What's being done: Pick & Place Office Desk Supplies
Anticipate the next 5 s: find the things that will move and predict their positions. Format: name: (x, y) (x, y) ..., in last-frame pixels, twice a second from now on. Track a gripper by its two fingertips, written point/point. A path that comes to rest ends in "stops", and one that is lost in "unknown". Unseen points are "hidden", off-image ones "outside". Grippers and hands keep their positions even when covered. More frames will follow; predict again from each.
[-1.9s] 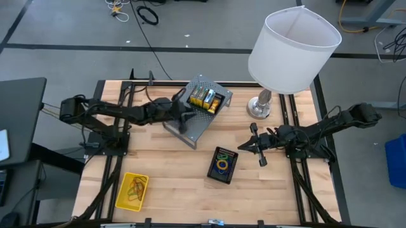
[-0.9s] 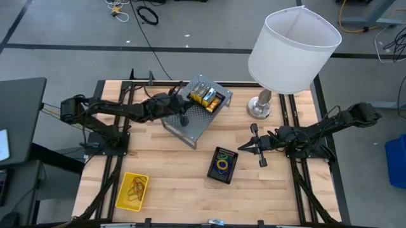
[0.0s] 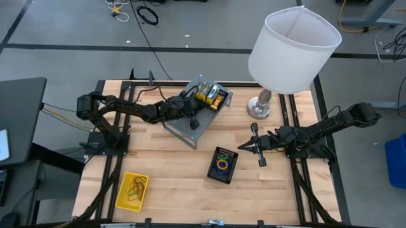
robot's left gripper: (204, 106)/(204, 107) (202, 102)/(202, 103) (204, 102)/(204, 102) (204, 101)/(204, 101) (207, 103)/(207, 103) (205, 101)/(205, 101) (203, 102)/(203, 102) (201, 98)/(201, 98) (201, 97)/(201, 97) (204, 100)/(204, 100) (205, 98)/(205, 98)

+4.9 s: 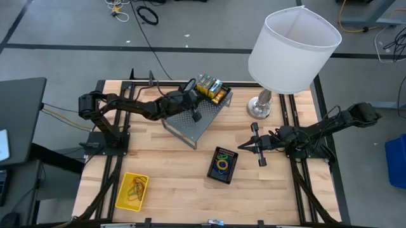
robot's left gripper: (204, 98)/(204, 98) (205, 98)/(205, 98) (205, 99)/(205, 99) (205, 98)/(205, 98) (205, 97)/(205, 97) (206, 101)/(206, 101) (206, 99)/(206, 99) (206, 99)/(206, 100) (211, 112)/(211, 112) (203, 137)/(203, 137) (173, 143)/(173, 143)
robot's right gripper: (238, 148)/(238, 147) (238, 148)/(238, 147) (238, 148)/(238, 147) (238, 148)/(238, 147) (238, 148)/(238, 147) (238, 147)/(238, 147) (238, 147)/(238, 147) (238, 147)/(238, 147) (239, 152)/(238, 152) (229, 163)/(229, 163) (221, 170)/(221, 170)

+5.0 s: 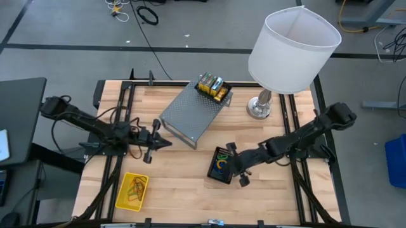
black basket of colored rings: (223, 165) (223, 165) (223, 164) (224, 163) (224, 161) (227, 159) (220, 149) (207, 127) (200, 114) (197, 108) (198, 108)
robot's right gripper: (221, 170)/(221, 170) (219, 186)/(216, 177) (217, 189)/(216, 181) (220, 185)/(220, 177) (220, 178)/(220, 174) (232, 173)/(232, 173) (227, 166)/(227, 165) (217, 142)/(217, 142) (211, 125)/(211, 125) (209, 120)/(208, 119) (210, 119)/(207, 116)

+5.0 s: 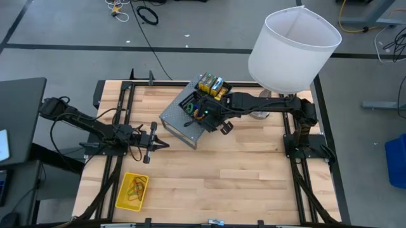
yellow basket of rubber bands: (132, 191) (132, 191) (132, 191) (132, 191) (132, 191) (132, 191) (134, 190) (146, 184) (163, 178) (170, 176) (170, 176)
robot's left gripper: (170, 146)/(170, 146) (170, 146)/(170, 147) (170, 148)/(169, 149) (167, 161)/(167, 161) (141, 166)/(141, 166) (132, 173)/(131, 176) (136, 172)/(134, 176) (144, 168)/(144, 170) (168, 159)/(168, 161) (179, 158)/(179, 160) (172, 159)/(171, 161)
robot's right gripper: (210, 119)/(207, 116) (212, 113)/(208, 106) (211, 123)/(206, 116) (210, 148)/(206, 140) (218, 157)/(214, 150) (221, 157)/(217, 150) (221, 158)/(217, 150) (222, 161)/(218, 153) (221, 169)/(217, 161) (211, 181)/(206, 173) (193, 198)/(187, 190)

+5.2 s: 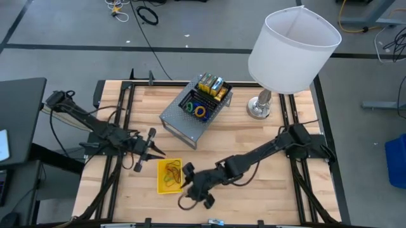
yellow basket of rubber bands: (170, 176) (170, 176) (170, 176) (168, 177) (172, 176) (187, 169) (193, 157) (191, 143) (187, 133) (183, 127) (182, 123)
robot's left gripper: (167, 155)/(165, 158) (163, 149)/(162, 152) stops
robot's right gripper: (186, 197)/(181, 188) (173, 195)/(168, 187) (175, 197)/(171, 189) (177, 195)/(174, 188) (183, 188)/(183, 187) (207, 182)/(206, 181) (209, 167)/(208, 167) (208, 152)/(208, 152) (204, 142)/(204, 141) (202, 133)/(201, 133) (202, 127)/(201, 127)

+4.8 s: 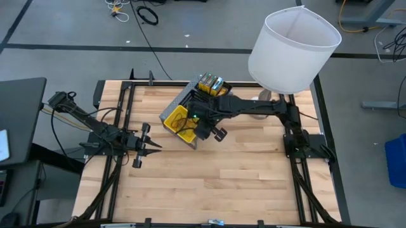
robot's right gripper: (201, 128)/(201, 128) (203, 125)/(200, 123) (198, 128)/(193, 122) (203, 128)/(198, 121) (204, 128)/(200, 122) (192, 138)/(187, 131) (195, 152)/(188, 144) (212, 158)/(207, 148) (239, 146)/(237, 138) (242, 149)/(240, 141) (243, 153)/(241, 145)

